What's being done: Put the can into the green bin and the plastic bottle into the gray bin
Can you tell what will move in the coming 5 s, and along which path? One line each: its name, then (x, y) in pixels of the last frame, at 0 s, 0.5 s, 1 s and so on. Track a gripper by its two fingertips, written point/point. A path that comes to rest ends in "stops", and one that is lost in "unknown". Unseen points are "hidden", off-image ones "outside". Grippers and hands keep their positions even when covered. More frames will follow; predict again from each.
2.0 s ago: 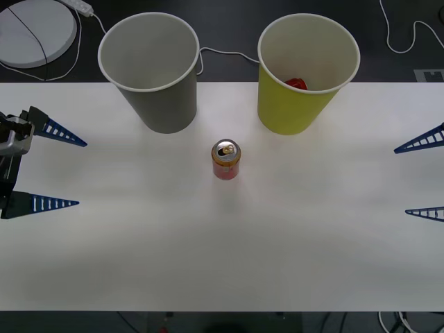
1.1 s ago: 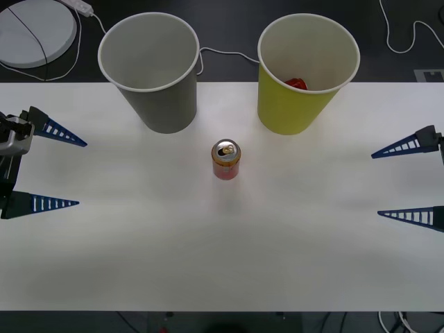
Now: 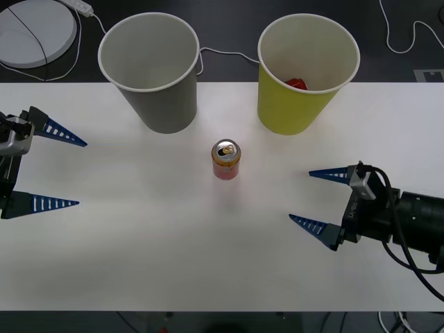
orange and red drink can: (226, 160) (226, 160) (226, 160) (226, 160) (226, 160) (226, 160) (226, 160) (226, 160) (225, 160) (232, 162) (255, 169)
robot's right gripper: (291, 216)/(309, 176) (263, 210)/(287, 177) (244, 200)/(273, 172) (230, 189)/(263, 165) (220, 179)/(254, 158) (210, 173)/(244, 153) (202, 169)/(237, 148) (200, 165)/(233, 145) (212, 157)/(221, 152) (218, 159)/(225, 153) (237, 168)/(243, 160)

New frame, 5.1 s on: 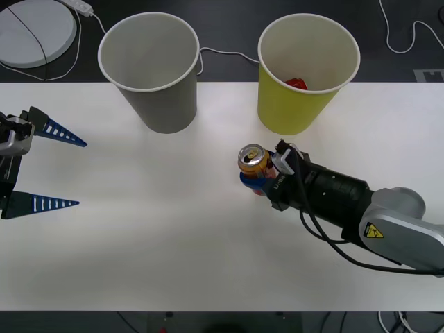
orange and red drink can: (258, 170) (296, 167) (344, 161) (395, 130) (407, 85) (384, 45) (346, 32) (325, 29) hidden hidden hidden
robot's right gripper: (241, 169)/(247, 161) (279, 170)/(284, 161) (321, 166)/(325, 156) (368, 142)/(373, 132) (395, 95)/(401, 85) (362, 56)/(369, 48) (329, 41)/(336, 33) (308, 37)/(315, 29) (300, 47)/(327, 12) (332, 49)/(354, 11) (362, 89)/(377, 40)

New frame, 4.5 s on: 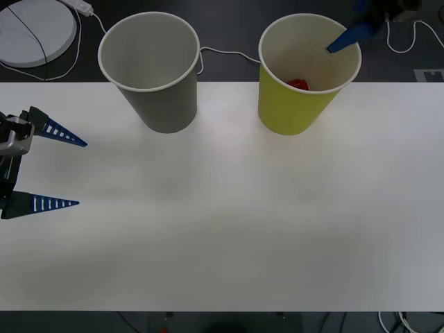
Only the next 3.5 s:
robot's right gripper: (329, 48)/(352, 10) (360, 85)/(376, 37) (376, 134)/(378, 80) (381, 163)/(378, 107) (379, 185)/(375, 129) (375, 202)/(371, 145) (365, 213)/(362, 156) (367, 214)/(363, 158)

